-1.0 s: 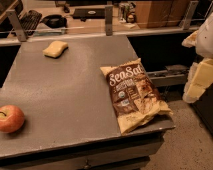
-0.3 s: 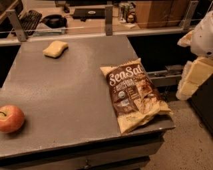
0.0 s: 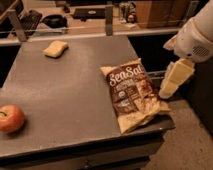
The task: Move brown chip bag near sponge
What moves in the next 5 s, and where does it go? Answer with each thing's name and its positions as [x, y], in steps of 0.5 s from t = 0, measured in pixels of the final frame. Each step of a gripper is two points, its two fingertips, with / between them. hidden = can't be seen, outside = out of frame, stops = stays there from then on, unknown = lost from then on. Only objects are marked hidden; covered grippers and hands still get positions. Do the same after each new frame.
brown chip bag: [134, 95] [134, 95] [136, 92] [137, 86] [139, 80] [136, 77] [127, 63] [117, 50] [105, 44] [101, 43] [95, 43]
robot gripper: [162, 96]/[165, 46] [146, 95]/[152, 54] [140, 88]/[146, 59] [140, 78]/[143, 61] [139, 67]/[141, 64] [136, 64]/[138, 61] [127, 51]/[129, 48] [116, 38]/[118, 36] [105, 33]/[106, 31] [100, 33]/[101, 30] [93, 33]/[94, 30]

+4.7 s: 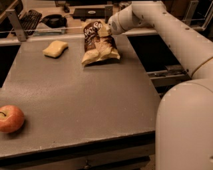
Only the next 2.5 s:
brown chip bag: [99, 43] [93, 43] [88, 44] [86, 44] stops
robot gripper: [98, 33]/[99, 30] [90, 33]/[91, 30] [85, 34]/[86, 31] [82, 34]/[83, 32] [77, 38]/[84, 25] [78, 37]/[86, 22]

